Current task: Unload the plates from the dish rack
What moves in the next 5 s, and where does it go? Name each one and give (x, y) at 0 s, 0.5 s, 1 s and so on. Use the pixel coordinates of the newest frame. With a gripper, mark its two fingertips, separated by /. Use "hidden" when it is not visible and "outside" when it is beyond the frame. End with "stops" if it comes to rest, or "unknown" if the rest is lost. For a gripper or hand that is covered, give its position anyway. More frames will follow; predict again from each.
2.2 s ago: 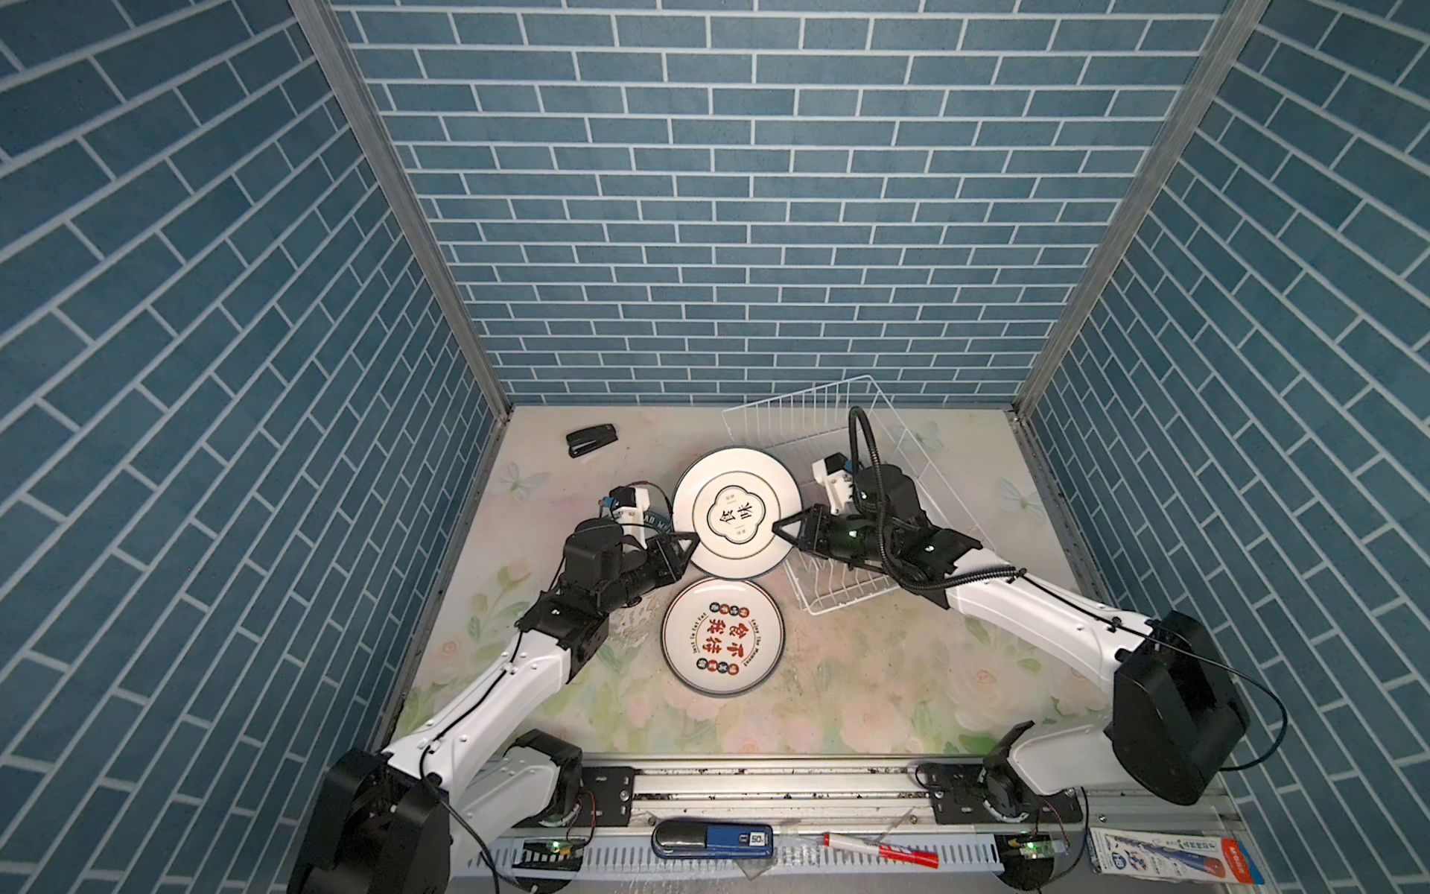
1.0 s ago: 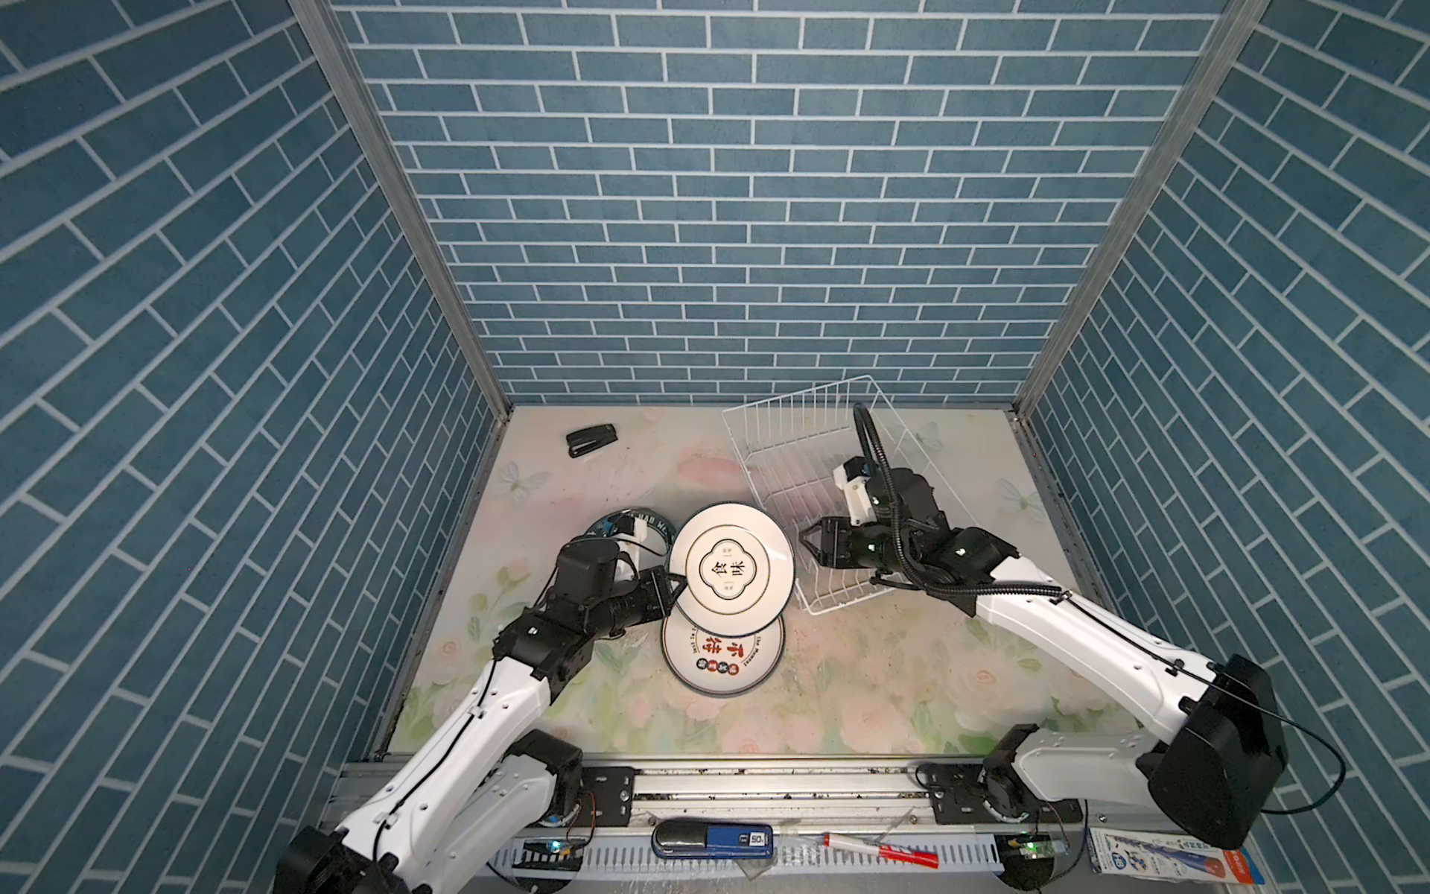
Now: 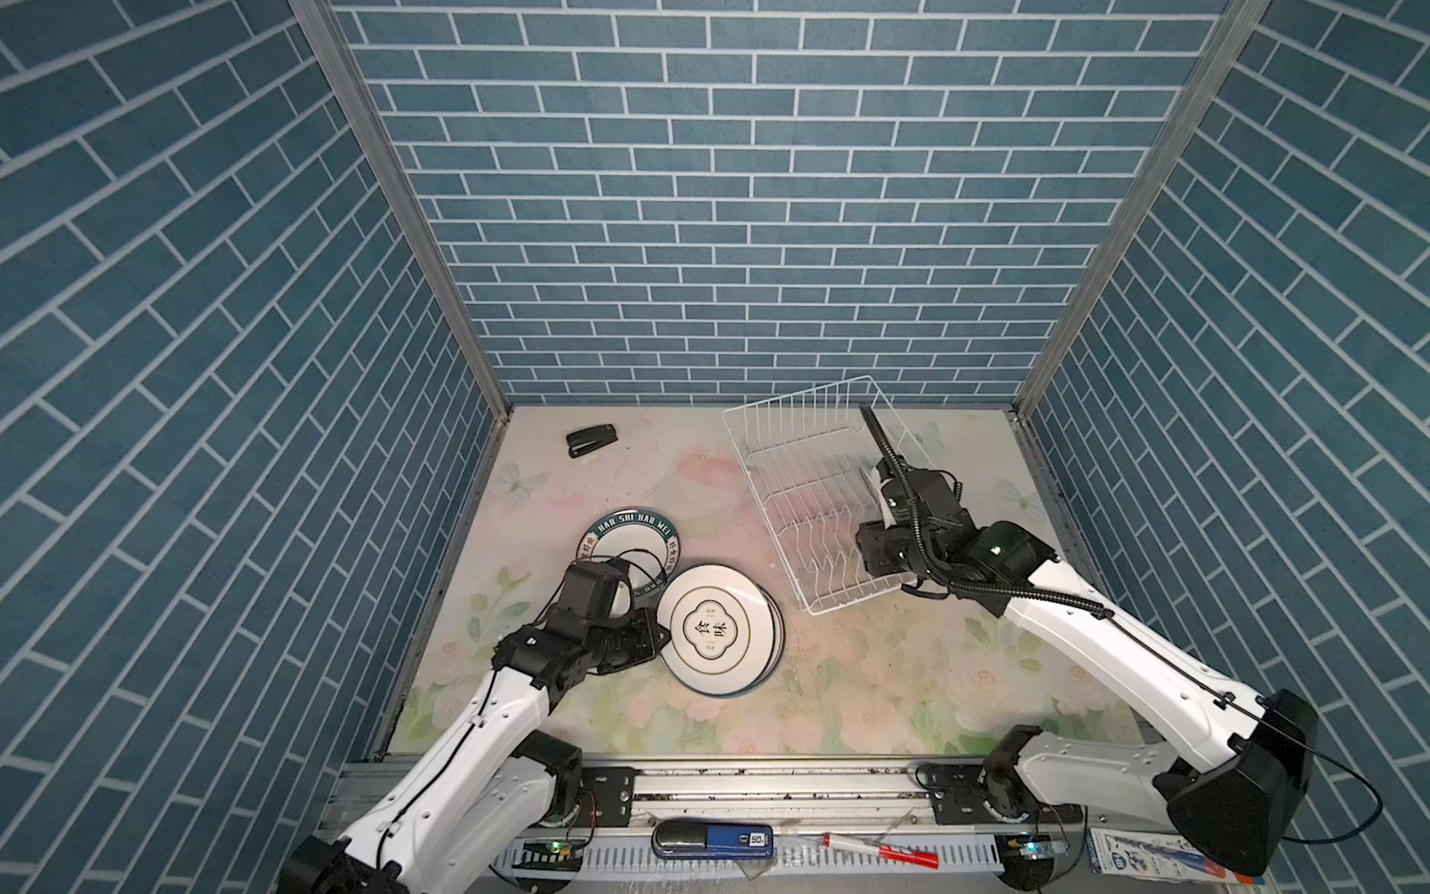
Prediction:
robot's left gripper: (667, 636)/(670, 635) (668, 635)/(673, 634) (659, 645)/(676, 639) (657, 644)/(678, 636) (644, 617)/(680, 607) (622, 592)/(667, 580) (612, 596)/(667, 581) stops
robot's right gripper: (857, 538)/(887, 532) (863, 536)/(893, 530) (864, 538)/(894, 531) (864, 538)/(894, 531) (869, 541)/(900, 533) (865, 517)/(897, 507) (849, 507)/(882, 495) (857, 508)/(888, 495) (867, 509)/(894, 498) (882, 502)/(895, 496) (896, 501)/(899, 499)

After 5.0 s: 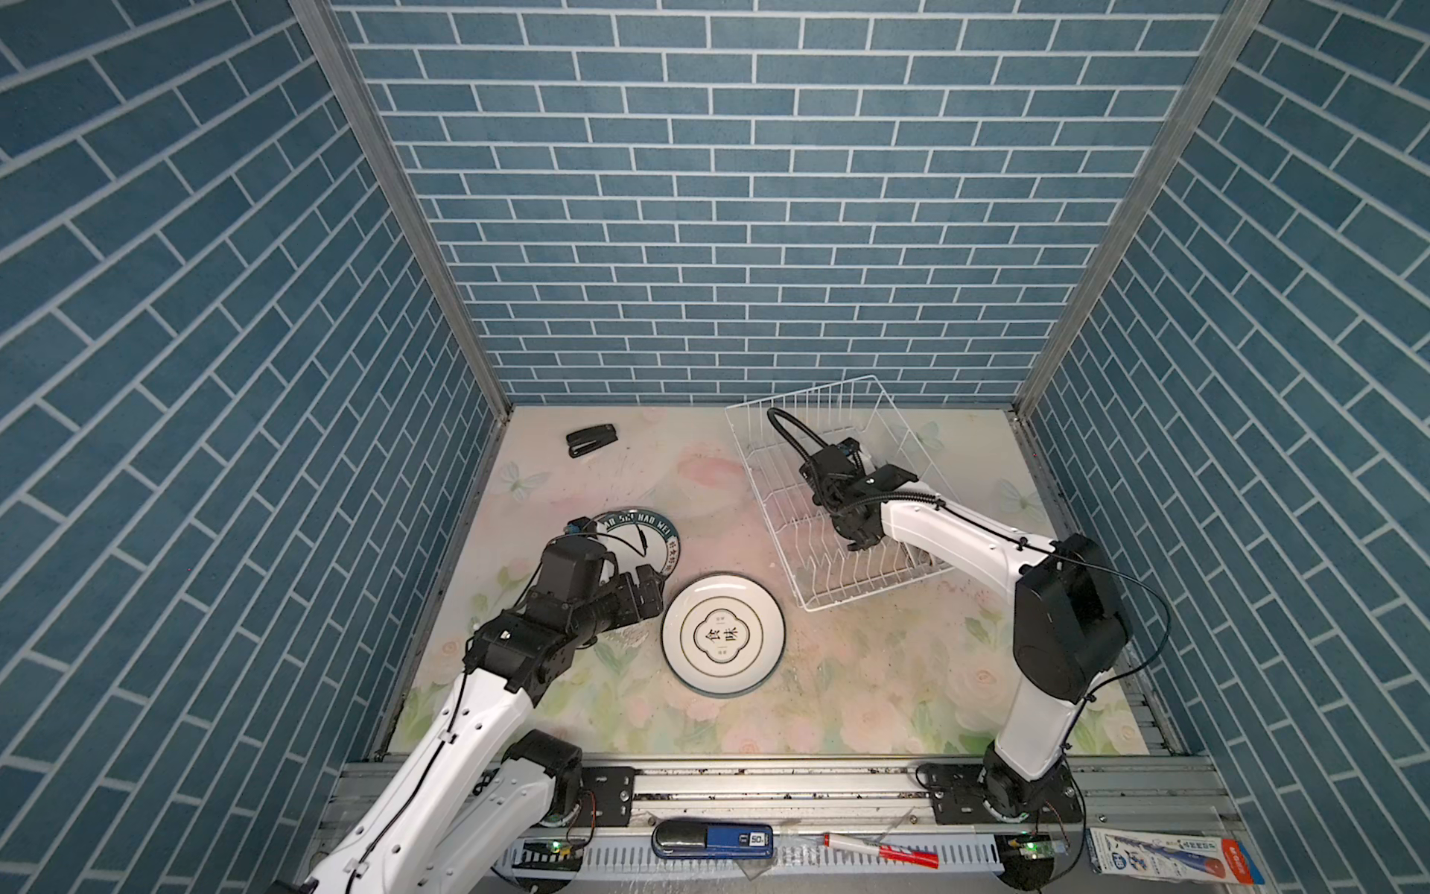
white plate with red characters: hidden hidden hidden hidden hidden (836, 469) (838, 487) (804, 498) (790, 505) (768, 534) (748, 543)
robot's left gripper: (607, 595)/(661, 580) (610, 599)/(664, 584) (612, 600)/(666, 584) (611, 599)/(665, 584) (605, 597)/(660, 582) (608, 589)/(662, 574) (622, 579)/(673, 566) (631, 581)/(680, 569) (650, 573)/(694, 565) (666, 563)/(705, 558) (682, 557)/(707, 553)
robot's right gripper: (896, 501)/(899, 499) (887, 503)/(890, 501) (876, 497)/(880, 495) (875, 481)/(878, 480) (848, 473)/(852, 471) (866, 463)/(870, 462) (870, 484)/(873, 483) (838, 496)/(839, 497) (823, 501)/(824, 502) (799, 531)/(800, 532) (778, 535)/(779, 536)

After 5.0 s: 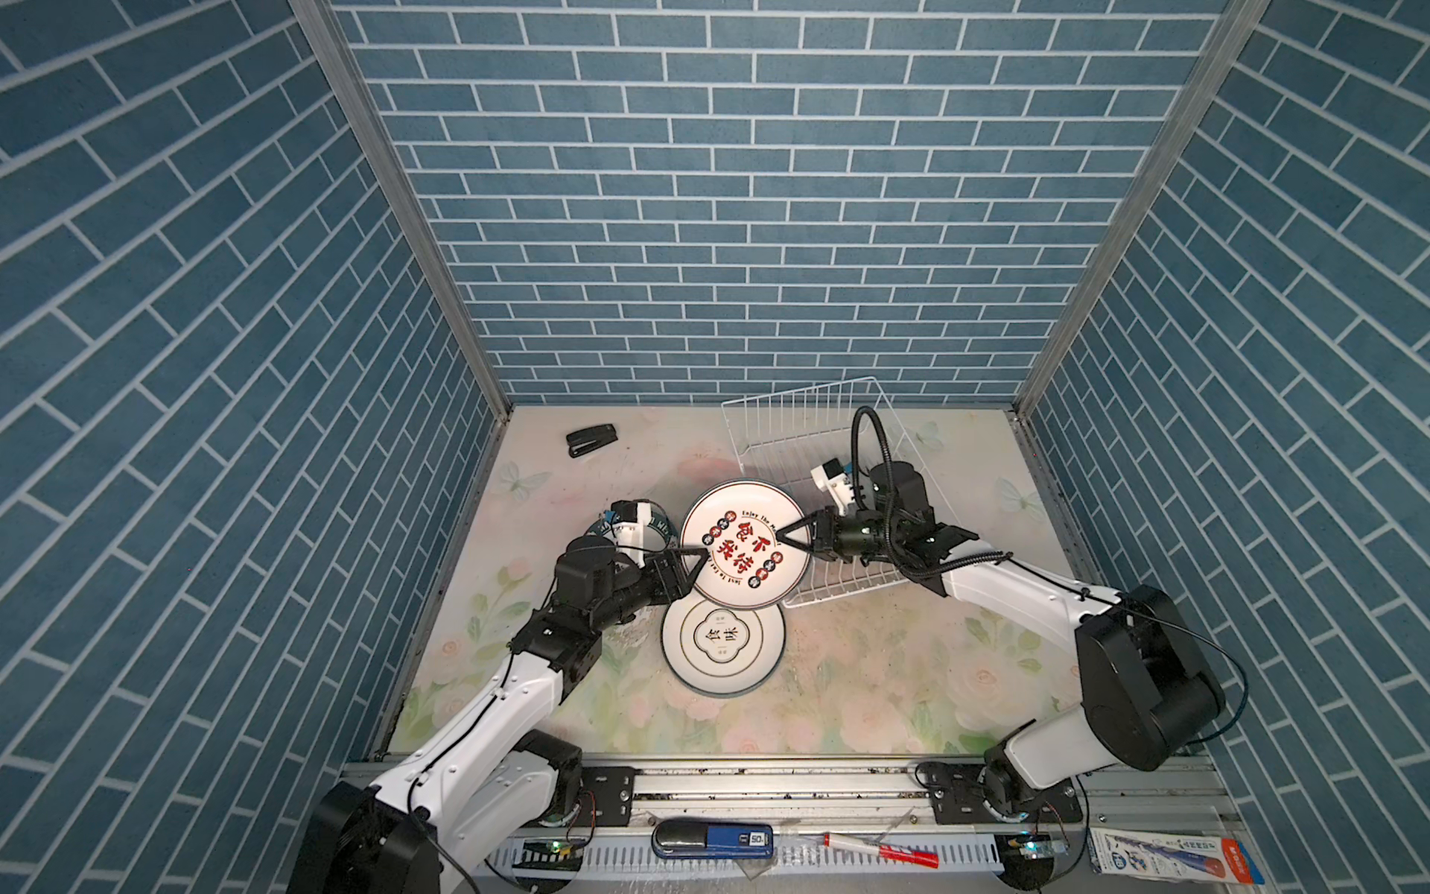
white plate with red characters: (746, 543) (742, 549) (746, 556) (730, 569) (694, 582) (684, 608) (688, 626) (697, 631) (706, 632) (709, 635) (718, 634)
robot's left gripper: (683, 556)/(707, 553) (698, 561)/(705, 560) (704, 557)/(707, 557) (689, 566)/(691, 566) (646, 592)/(649, 590) (641, 620)/(643, 618) (648, 637)/(650, 635) (658, 641)/(661, 639) (665, 637)/(669, 634) stops
robot's right gripper: (777, 536)/(778, 537) (768, 542)/(770, 543) (768, 549)/(775, 552) (779, 542)/(795, 546) (819, 520)/(850, 516) (858, 527)/(912, 520) (876, 524)/(935, 517) stops

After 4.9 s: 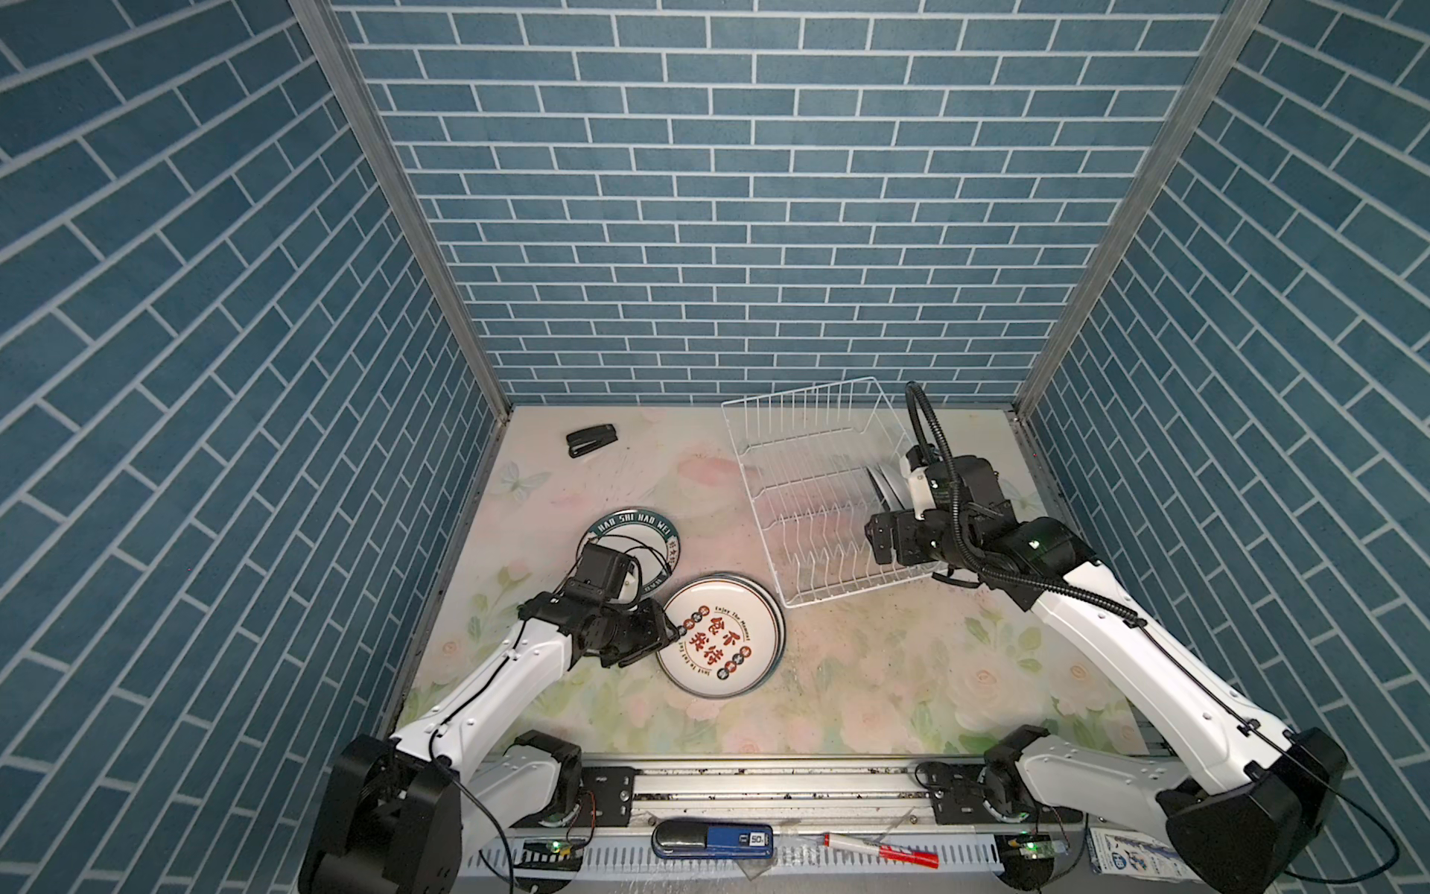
large green-rimmed plate: (900, 507) (900, 507) (900, 507) hidden (900, 507) (900, 507) (900, 507) (897, 506) (896, 498) (903, 485) (901, 477)
robot's left gripper: (658, 645)/(679, 635) (661, 644)/(686, 633) (641, 619)/(683, 605) stops
robot's right gripper: (868, 529)/(925, 520) (867, 531)/(923, 521) (864, 534)/(921, 521) (855, 531)/(908, 514) (898, 522)/(954, 509) (922, 516)/(974, 511) (914, 525)/(959, 520) (916, 525)/(957, 521) (914, 517)/(946, 515) (911, 506)/(925, 504) (924, 496)/(929, 495)

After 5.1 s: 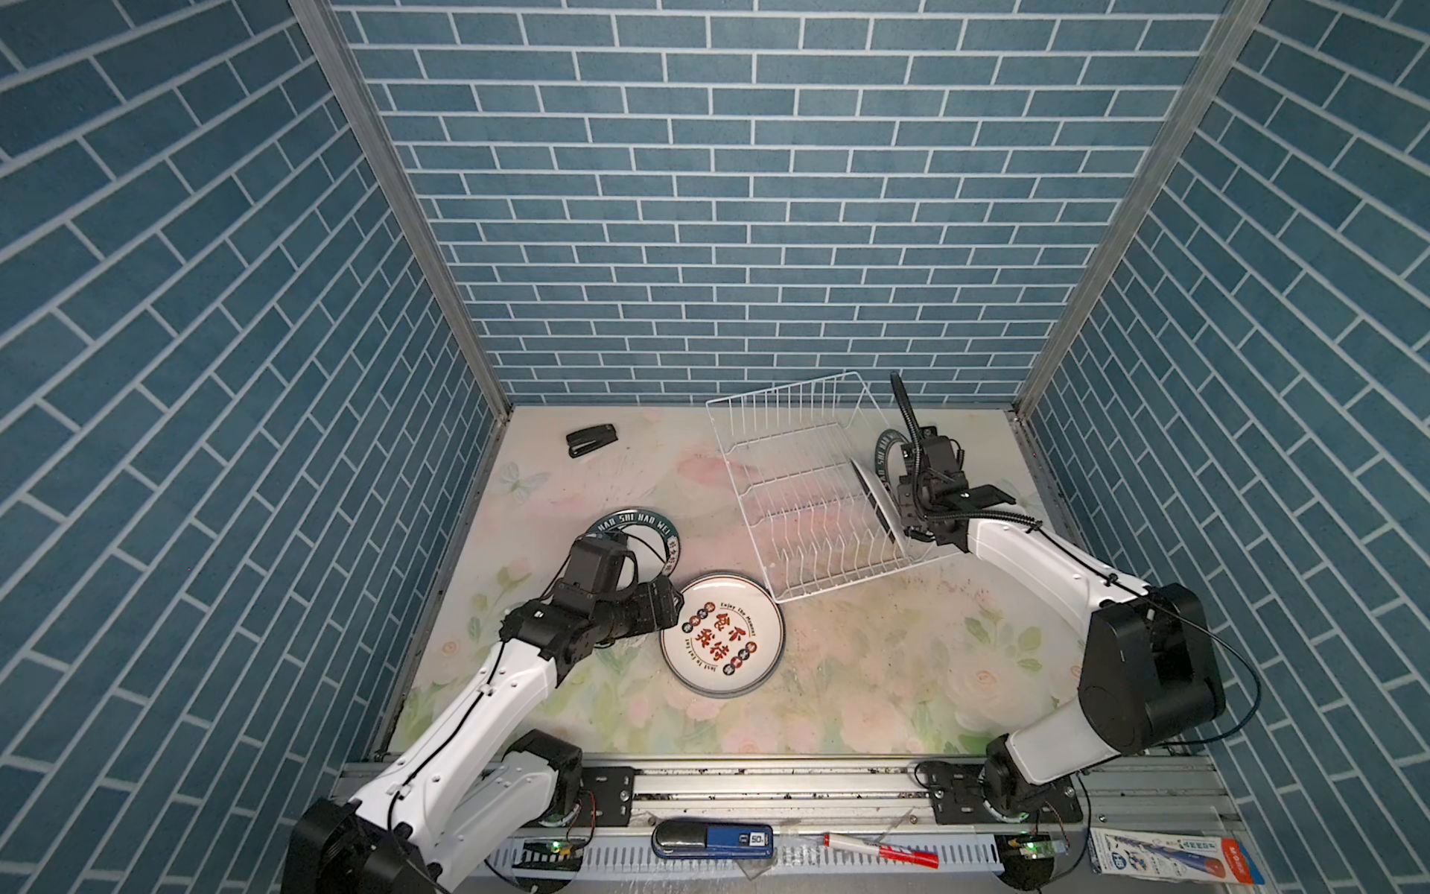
large green-rimmed plate: (900, 476) (899, 471) (912, 436) (898, 389) (809, 431) (781, 451) (757, 463) (756, 463) (760, 467) (691, 467) (606, 535)
robot's left gripper: (637, 611)/(682, 600) (636, 612)/(682, 599) (624, 605)/(676, 590) (626, 586)/(678, 571) (641, 556)/(690, 543) (675, 521)/(714, 514) (704, 502)/(726, 497) (717, 487)/(724, 485) (725, 485)/(727, 485) (648, 479)/(651, 478) (569, 555)/(573, 553)
robot's right gripper: (925, 496)/(929, 495) (928, 493)/(932, 493) (946, 457)/(949, 457) (929, 417)/(932, 417) (843, 455)/(844, 455) (802, 491)/(803, 492) (796, 484)/(797, 485) (791, 486)/(792, 487) (783, 487)/(792, 493) (817, 482)/(845, 486) (865, 500)/(905, 500)

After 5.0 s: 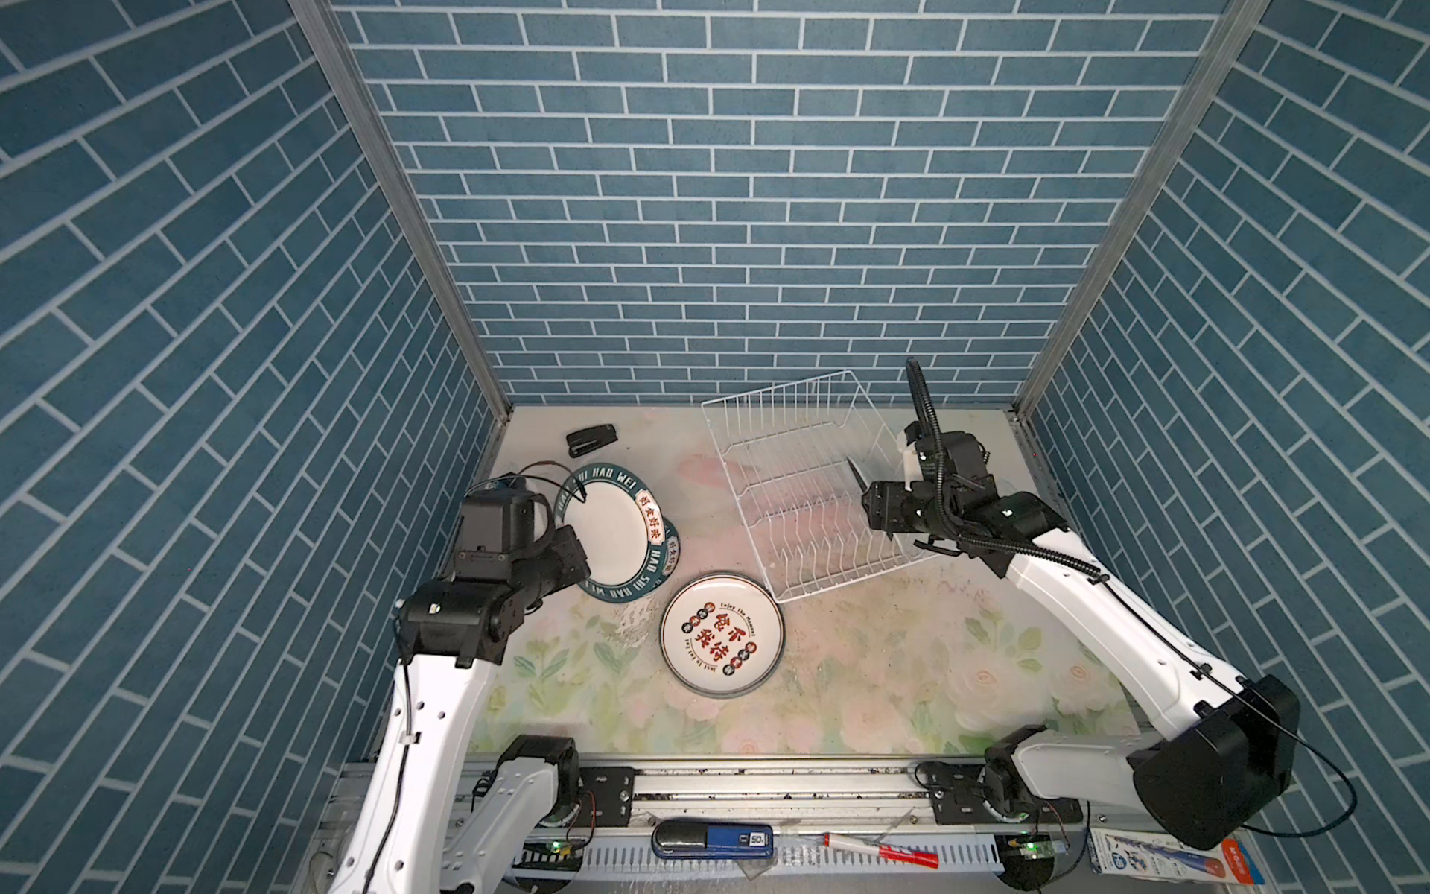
large green-rimmed plate: (605, 530) (622, 583) (647, 600) (672, 616) (689, 624) (700, 625) (710, 625) (717, 627) stops
robot's left gripper: (571, 549)/(575, 548) (588, 624)/(591, 622) (622, 655)/(625, 652) (637, 647)/(639, 645) (656, 645)/(658, 642) (665, 645)/(668, 643) (672, 647)/(674, 645) (672, 653)/(683, 644) (675, 657)/(696, 644) (663, 657)/(690, 645) (658, 653)/(689, 643)

